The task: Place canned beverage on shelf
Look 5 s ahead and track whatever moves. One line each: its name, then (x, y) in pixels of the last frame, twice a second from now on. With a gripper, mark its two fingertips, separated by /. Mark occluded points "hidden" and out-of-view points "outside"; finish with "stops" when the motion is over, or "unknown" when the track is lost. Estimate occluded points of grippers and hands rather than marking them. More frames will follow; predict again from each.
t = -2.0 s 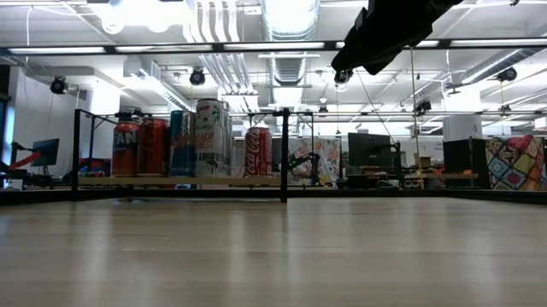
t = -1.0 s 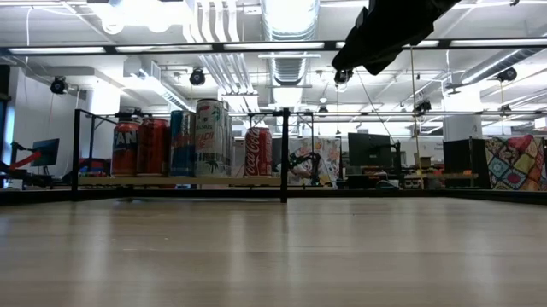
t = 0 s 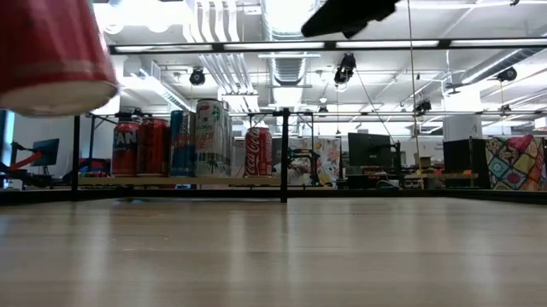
red Fanta can: (41, 24) (99, 70) (98, 78) (46, 94) (62, 74) (84, 63) (104, 66) (124, 69) (144, 72) (132, 67) (123, 86)
robot's left gripper: outside (110, 39)/(99, 28) (107, 60)/(102, 52) (50, 78)/(51, 61) (57, 69)/(59, 43) (73, 63)/(77, 33) (81, 66)/(82, 39) (104, 64)/(108, 40) (135, 67)/(143, 47) (121, 58)/(135, 48) (121, 74)/(129, 67)
robot's right gripper: (309, 33)/(309, 33) (311, 78)/(311, 78) (322, 82)/(322, 82) (322, 85)/(322, 85) (315, 64)/(315, 64) (308, 53)/(308, 53) (275, 12)/(275, 12) (251, 22)/(251, 22) (256, 33)/(256, 33) (267, 41)/(267, 41) (269, 51)/(269, 51)

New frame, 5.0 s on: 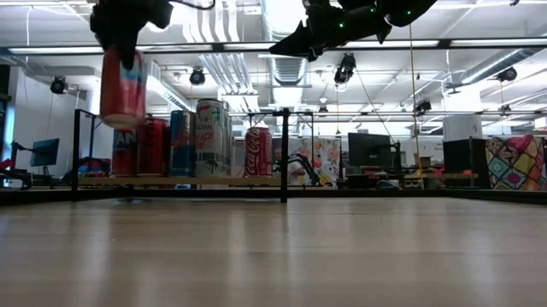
red Fanta can: (123, 86) (106, 121) (112, 121) (109, 127) (106, 133) (115, 136) (116, 140) stops
robot's left gripper: (121, 74)/(129, 67) (113, 103)/(105, 107) (114, 106)/(112, 111) (109, 112)/(107, 117) (107, 115)/(105, 122) (113, 118)/(113, 125) (115, 124)/(116, 130) stops
robot's right gripper: (269, 51)/(269, 51) (269, 51)/(269, 51) (269, 51)/(269, 51) (265, 26)/(265, 26) (271, 36)/(271, 36) (272, 46)/(272, 46) (273, 50)/(273, 50) (273, 52)/(273, 52) (273, 53)/(273, 53) stops

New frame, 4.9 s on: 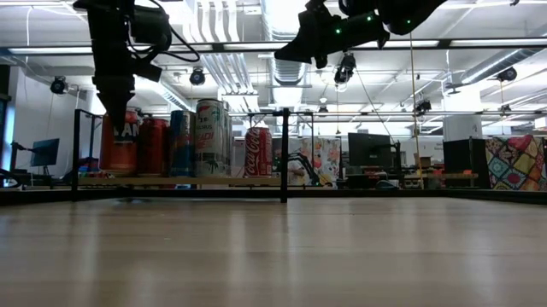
robot's left gripper: (118, 126)/(119, 132) (117, 126)/(118, 132) (115, 127)/(115, 133) (112, 130)/(113, 136) (112, 130)/(113, 137) (111, 130)/(113, 137) (111, 131)/(113, 138) (112, 127)/(114, 135) (111, 116)/(117, 121) (108, 99)/(110, 91) (94, 125)/(94, 125)

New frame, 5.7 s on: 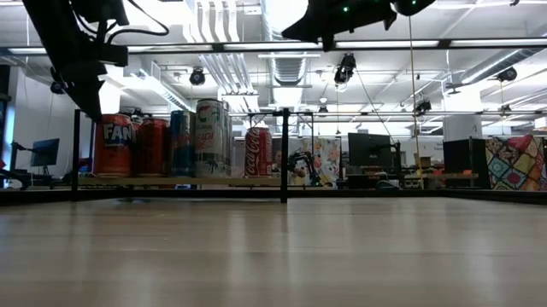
robot's left gripper: (99, 126)/(99, 126) (100, 125)/(100, 125) (100, 123)/(100, 123) (106, 113)/(106, 113) (106, 115)/(106, 115) (106, 116)/(106, 116) (106, 117)/(106, 117) (105, 122)/(105, 122) (113, 101)/(113, 101) (135, 87)/(135, 87) (120, 103)/(120, 103)
robot's right gripper: (279, 38)/(279, 38) (276, 39)/(276, 39) (278, 47)/(278, 47) (280, 56)/(280, 56) stops

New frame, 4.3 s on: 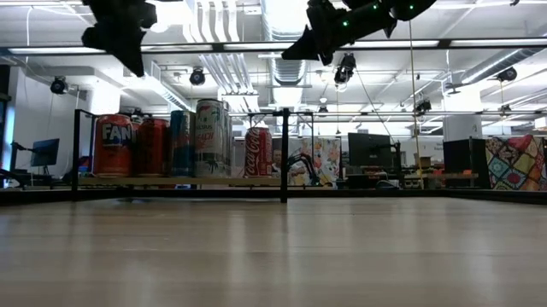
robot's left gripper: (139, 79)/(139, 79) (124, 99)/(124, 99) (123, 114)/(123, 114) (122, 119)/(122, 119) (99, 113)/(99, 113) (103, 116)/(103, 116) (98, 117)/(98, 117) (116, 110)/(116, 110) (125, 117)/(125, 117) (125, 119)/(125, 119) (122, 122)/(122, 122)

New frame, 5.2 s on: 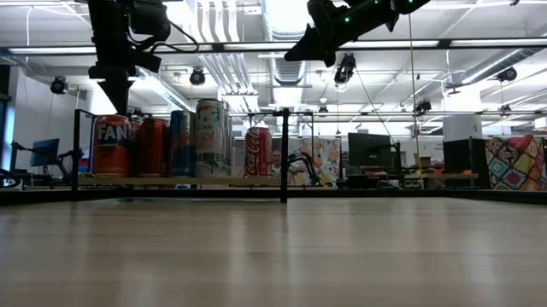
robot's left gripper: (121, 120)/(121, 120) (117, 111)/(117, 111) (101, 111)/(101, 111) (99, 112)/(99, 112) (98, 119)/(98, 119) (90, 126)/(90, 126) (87, 119)/(87, 119) (125, 114)/(125, 114) (123, 120)/(123, 120) (122, 114)/(122, 114) (102, 111)/(102, 111)

